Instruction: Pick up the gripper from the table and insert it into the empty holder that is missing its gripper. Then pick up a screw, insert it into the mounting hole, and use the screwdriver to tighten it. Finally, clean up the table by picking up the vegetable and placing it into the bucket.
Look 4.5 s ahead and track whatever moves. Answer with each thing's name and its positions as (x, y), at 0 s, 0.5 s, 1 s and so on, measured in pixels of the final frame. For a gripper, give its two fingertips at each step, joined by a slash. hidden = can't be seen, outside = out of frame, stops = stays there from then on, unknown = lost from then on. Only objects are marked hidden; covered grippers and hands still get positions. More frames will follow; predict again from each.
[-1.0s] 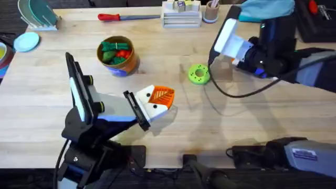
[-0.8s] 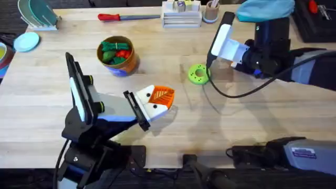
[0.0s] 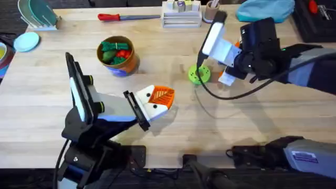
dark green toy cucumber: hidden (143, 104) (143, 104) (143, 104) (143, 104) (143, 104) (140, 104) (126, 74) (115, 55) (114, 58)
left gripper: (174, 90)/(175, 92) (165, 80)/(184, 103) (154, 76)/(176, 94) (125, 75)/(155, 82) (122, 89)/(153, 98) (129, 97)/(154, 105) (132, 98)/(148, 104) (121, 70)/(133, 73) (111, 52)/(122, 55) (101, 52)/(127, 57)
right gripper: (219, 74)/(236, 45) (229, 40)/(257, 33) (231, 28)/(271, 22) (227, 27)/(268, 22) (227, 27)/(268, 22) (224, 30)/(262, 26) stops

